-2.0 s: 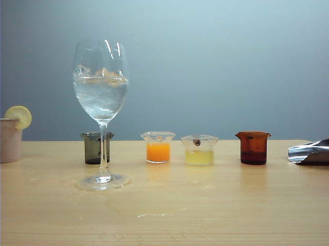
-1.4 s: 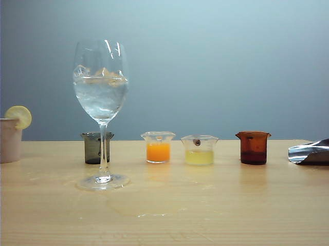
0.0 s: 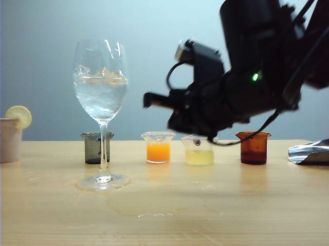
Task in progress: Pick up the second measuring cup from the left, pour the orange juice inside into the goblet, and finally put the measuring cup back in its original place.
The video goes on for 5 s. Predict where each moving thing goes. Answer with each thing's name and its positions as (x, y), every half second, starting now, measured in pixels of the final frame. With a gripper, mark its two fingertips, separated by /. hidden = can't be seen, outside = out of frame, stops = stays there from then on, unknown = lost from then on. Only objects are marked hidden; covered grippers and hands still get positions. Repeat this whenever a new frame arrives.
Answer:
clear measuring cup of orange juice: (158, 147) (158, 147) (158, 147) (158, 147) (157, 147) (157, 147) (154, 143) (150, 111) (156, 69) (153, 54) (149, 48)
robot's left gripper: outside outside outside outside outside (27, 1)/(27, 1) (27, 1)/(27, 1) outside outside outside outside
robot's right gripper: (168, 125)/(169, 125) (135, 138)/(159, 140) (135, 149)/(173, 152) (138, 148)/(173, 151) (138, 155)/(173, 157) (146, 154)/(165, 155) (140, 151)/(160, 152) (139, 119)/(158, 121) (143, 77)/(162, 79) (141, 64)/(160, 65) (141, 58)/(158, 55)

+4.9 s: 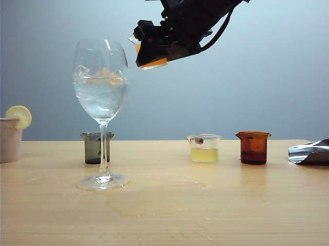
clear measuring cup of orange juice: (150, 50) (144, 40) (137, 34) (135, 36) (133, 38) (136, 38) (133, 28) (133, 25) (135, 24) (133, 21) (127, 15)
robot's left gripper: outside (53, 6)/(53, 6) (53, 7)/(53, 7) (53, 7)/(53, 7) (53, 7)/(53, 7) (53, 7)/(53, 7) (53, 7)/(53, 7) (53, 8)/(53, 8) (50, 10)/(50, 10) (44, 21)/(44, 21) (42, 23)/(42, 23)
robot's right gripper: (140, 61)/(158, 59) (143, 48)/(160, 45) (130, 48)/(146, 41) (133, 53)/(146, 43) (134, 57)/(143, 43) (138, 56)/(146, 40) (137, 46)/(144, 29) (137, 42)/(143, 25) (140, 43)/(144, 24) (138, 42)/(140, 22) (136, 35)/(135, 13)

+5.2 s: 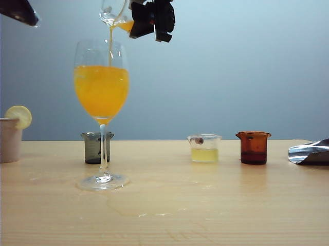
clear measuring cup of orange juice: (124, 12) (124, 9) (124, 5) (121, 1) (115, 0) (122, 0) (152, 13) (166, 64) (158, 99) (167, 113) (146, 120)
robot's left gripper: (40, 26)/(40, 26) (38, 30)/(38, 30) (38, 30)/(38, 30) (37, 31)/(37, 31) (38, 32)/(38, 32) (38, 32)/(38, 32) (52, 13)/(52, 13) outside (59, 1)/(59, 1) (57, 3)/(57, 3) (57, 3)/(57, 3)
robot's right gripper: (133, 32)/(132, 9) (133, 28)/(132, 5) (132, 19)/outside (132, 12)/outside (124, 2)/outside (122, 2)/outside (153, 20)/(169, 10) (157, 79)/(174, 78) (149, 108)/(165, 107) (157, 121)/(173, 121) (136, 128)/(154, 128)

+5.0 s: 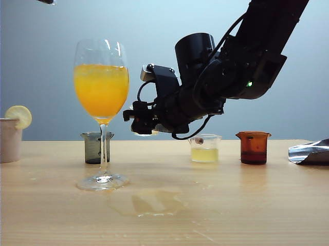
clear measuring cup of orange juice: (145, 120) (152, 146) (152, 147) (153, 147) (153, 147) (147, 145) (140, 143) stops
robot's left gripper: (57, 3)/(57, 3) (57, 3)/(57, 3) (56, 4)/(56, 4) (55, 7)/(55, 7) (55, 7)/(55, 7) (53, 4)/(53, 4) outside outside outside (19, 44)/(19, 44) (33, 83)/(33, 83)
robot's right gripper: (136, 128)/(154, 128) (140, 153)/(159, 153) (142, 154)/(160, 153) (137, 155)/(165, 154) (133, 158)/(166, 157) (147, 159)/(161, 159) (160, 151)/(160, 151) (177, 100)/(177, 100) (228, 24)/(229, 24) (326, 14)/(327, 14) outside

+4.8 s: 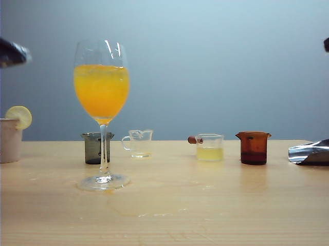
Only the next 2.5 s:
robot's left gripper: (29, 61)/(29, 61) (32, 101)/(32, 101) (31, 106)/(31, 106) (2, 110)/(2, 110) outside outside
robot's right gripper: outside outside (325, 101)/(326, 101) (319, 105)/(320, 105) (326, 105)/(327, 105) outside

